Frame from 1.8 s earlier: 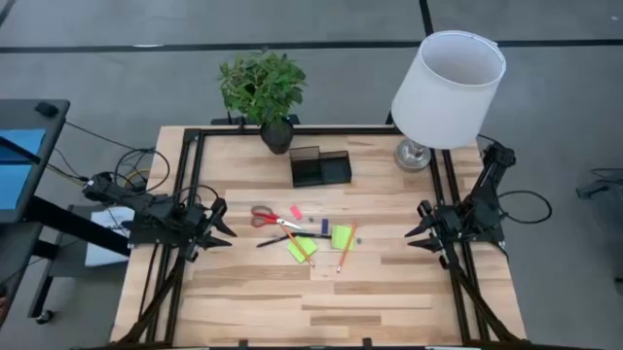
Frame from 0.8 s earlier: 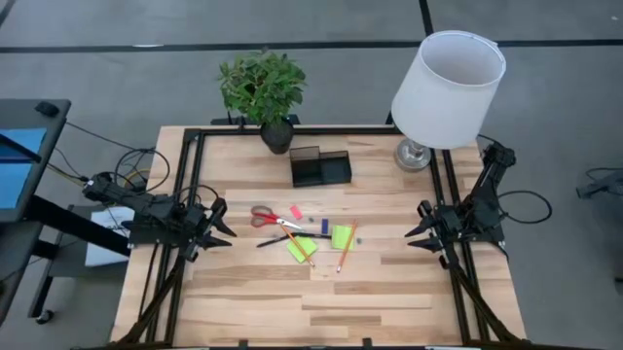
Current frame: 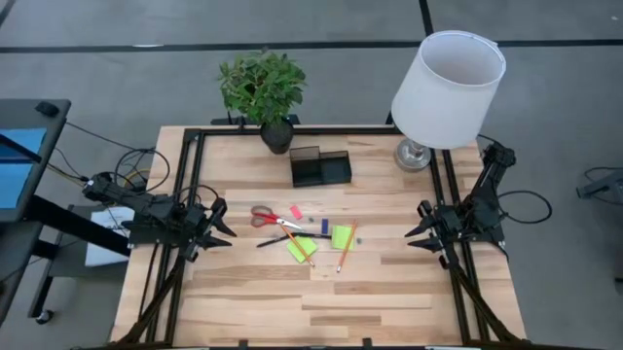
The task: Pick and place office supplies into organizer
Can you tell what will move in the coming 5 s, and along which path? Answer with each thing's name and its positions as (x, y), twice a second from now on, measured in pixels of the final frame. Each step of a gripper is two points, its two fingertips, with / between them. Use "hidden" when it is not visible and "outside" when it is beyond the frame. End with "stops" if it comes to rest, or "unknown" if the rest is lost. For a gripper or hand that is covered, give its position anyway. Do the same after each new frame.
robot's left gripper: (236, 237)/(232, 244) (237, 234)/(233, 242) (238, 231)/(235, 239) (239, 226)/(236, 234) (239, 224)/(237, 232) (239, 221)/(237, 228) (239, 226)/(237, 233) (242, 219)/(240, 226) (260, 231)/(259, 239) (291, 246)/(287, 254) (310, 257)/(305, 263)

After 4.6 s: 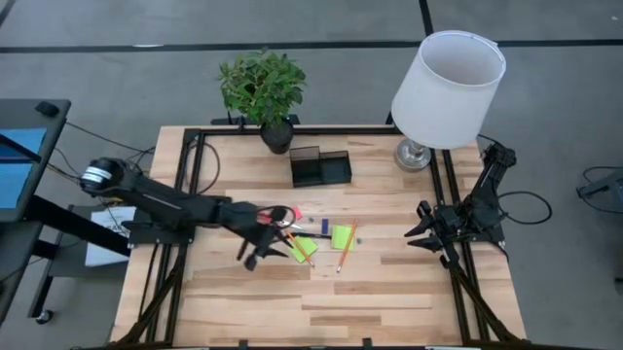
robot's left gripper: (295, 248)/(290, 255) (313, 256)/(308, 262) stops

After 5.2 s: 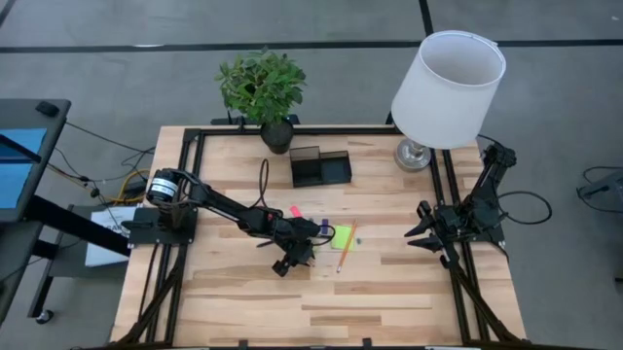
robot's left gripper: (314, 258)/(310, 264) (314, 258)/(310, 264) (314, 257)/(310, 263) (314, 259)/(310, 264) (315, 261)/(311, 267) (316, 262)/(311, 268) (316, 262)/(312, 268) (314, 266)/(313, 267) (313, 266)/(313, 266) (319, 263)/(319, 264) (335, 252)/(334, 253)

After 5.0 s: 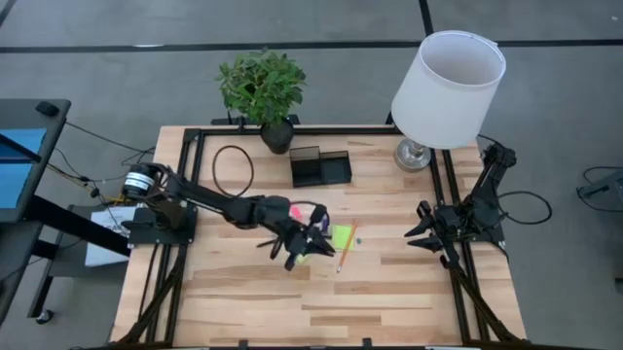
robot's left gripper: (335, 252)/(334, 253) (337, 220)/(337, 221) (339, 187)/(339, 188) (338, 163)/(338, 164) (336, 152)/(336, 153) (334, 147)/(334, 148) (333, 144)/(333, 145) (327, 129)/(327, 130) (327, 129)/(328, 132) (328, 131)/(329, 134) (333, 141)/(334, 144)

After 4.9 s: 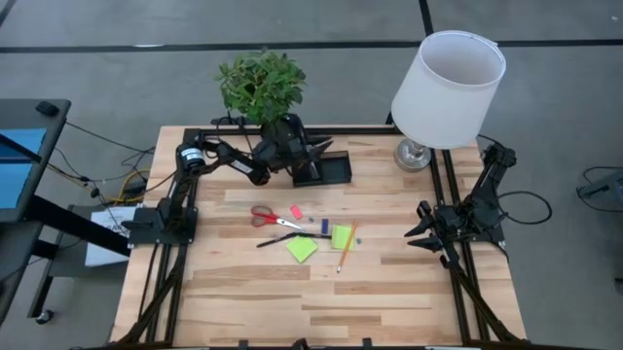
robot's left gripper: (331, 138)/(332, 141) (339, 155)/(340, 158) (348, 191)/(348, 195) (335, 225)/(335, 228) (322, 245)/(321, 249) (313, 230)/(314, 233) (278, 223)/(278, 227) (275, 234)/(275, 238) (275, 234)/(276, 238) (275, 226)/(275, 230) (274, 219)/(275, 222)
robot's right gripper: (407, 243)/(404, 237) (407, 243)/(404, 237) (407, 243)/(404, 237) (407, 243)/(404, 237) (407, 243)/(404, 237) (407, 243)/(404, 237) (407, 243)/(404, 237) (410, 235)/(407, 229) (421, 198)/(419, 192) (396, 202)/(397, 196) (383, 219)/(384, 213)

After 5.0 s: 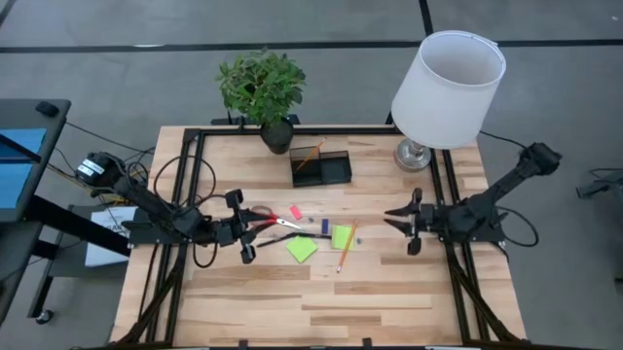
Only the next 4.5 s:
robot's right gripper: (383, 219)/(384, 213) (377, 232)/(378, 227) (361, 254)/(360, 244) (356, 270)/(352, 263) (350, 275)/(345, 269) (346, 275)/(340, 271) (343, 277)/(337, 273) (342, 275)/(337, 271) (342, 273)/(336, 269) (344, 270)/(339, 267)

